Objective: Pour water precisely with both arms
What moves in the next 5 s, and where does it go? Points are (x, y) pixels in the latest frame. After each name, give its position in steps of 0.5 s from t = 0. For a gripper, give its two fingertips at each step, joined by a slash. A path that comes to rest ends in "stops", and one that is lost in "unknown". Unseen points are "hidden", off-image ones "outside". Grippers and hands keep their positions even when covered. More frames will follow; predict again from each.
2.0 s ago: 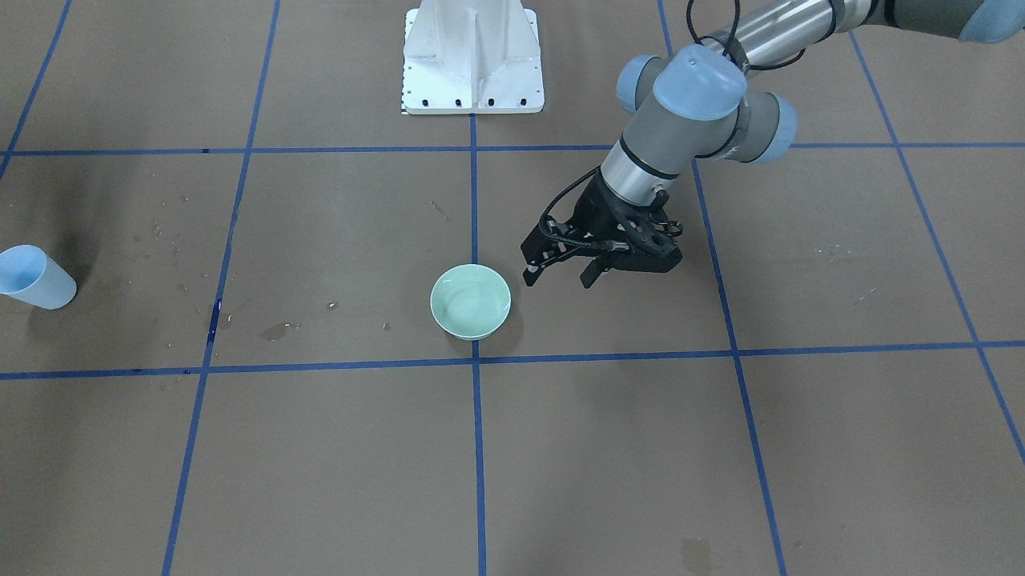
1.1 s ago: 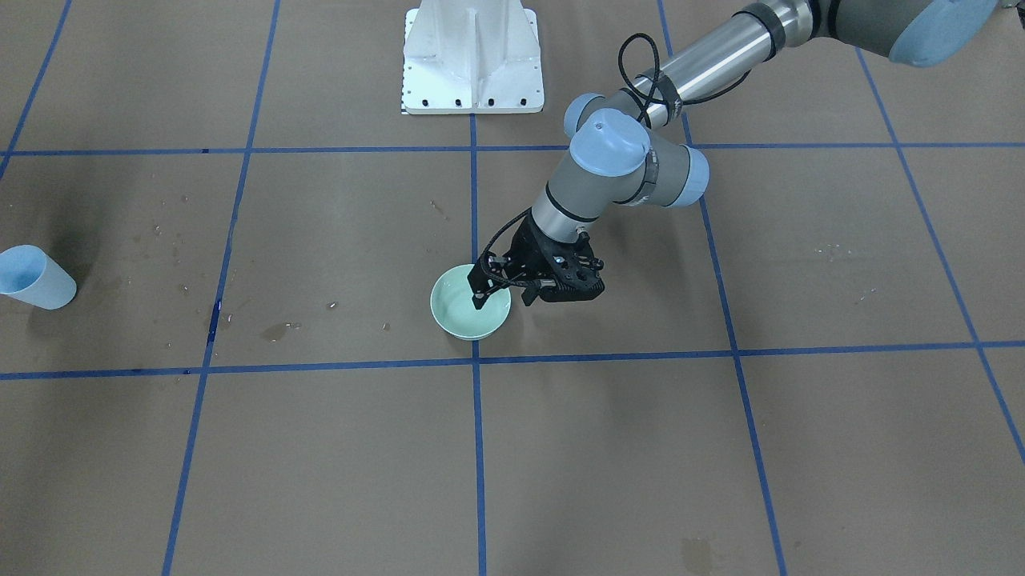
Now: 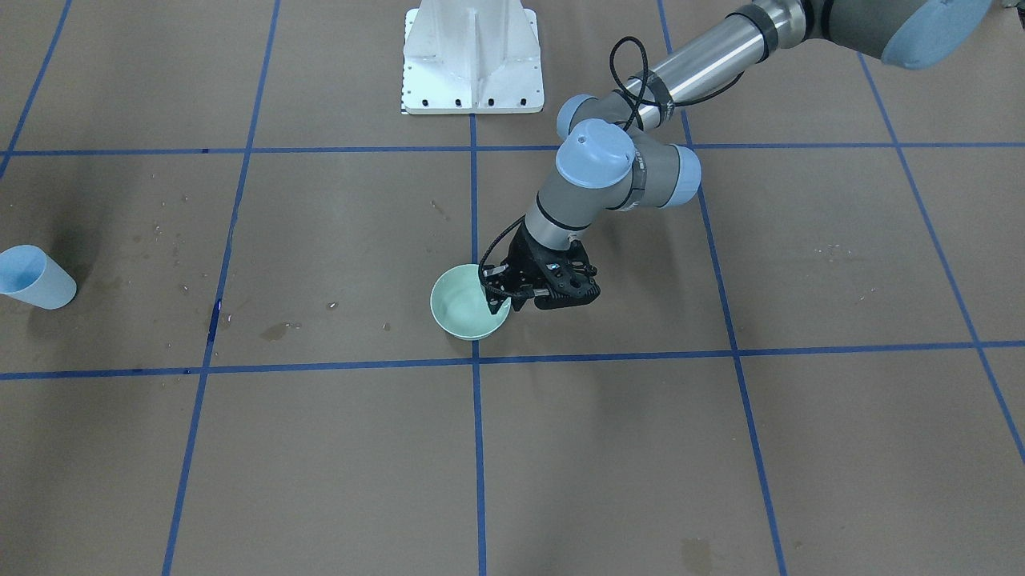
pale green bowl: (471, 302) (463, 308) (465, 307) (482, 293) (500, 278) (590, 278) (700, 279) (767, 266) (806, 263) (803, 277) (798, 282)
robot's left gripper: (516, 306)/(489, 309) (500, 305)/(489, 307) (493, 305)/(492, 305) (491, 288)/(490, 288) (515, 270)/(514, 271) (624, 269)/(622, 269) (753, 277)/(752, 277) (835, 259)/(834, 259) (839, 256)/(838, 256) (834, 274)/(833, 274) (831, 276)/(830, 276)

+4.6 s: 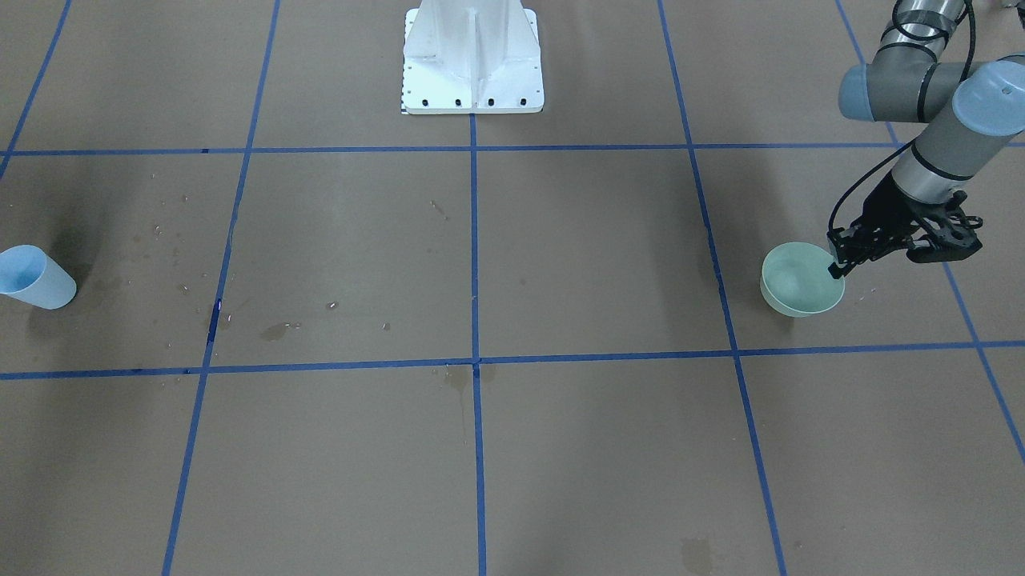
pale green bowl: (802, 280) (796, 283) (791, 286) (786, 288) stops
robot's left gripper: (833, 275)/(832, 275) (829, 277)/(828, 277) (820, 281)/(819, 281) (816, 281)/(815, 281) (815, 281)/(814, 281) (822, 280)/(806, 282) (854, 268)/(806, 270) (969, 271)/(909, 268) outside outside outside

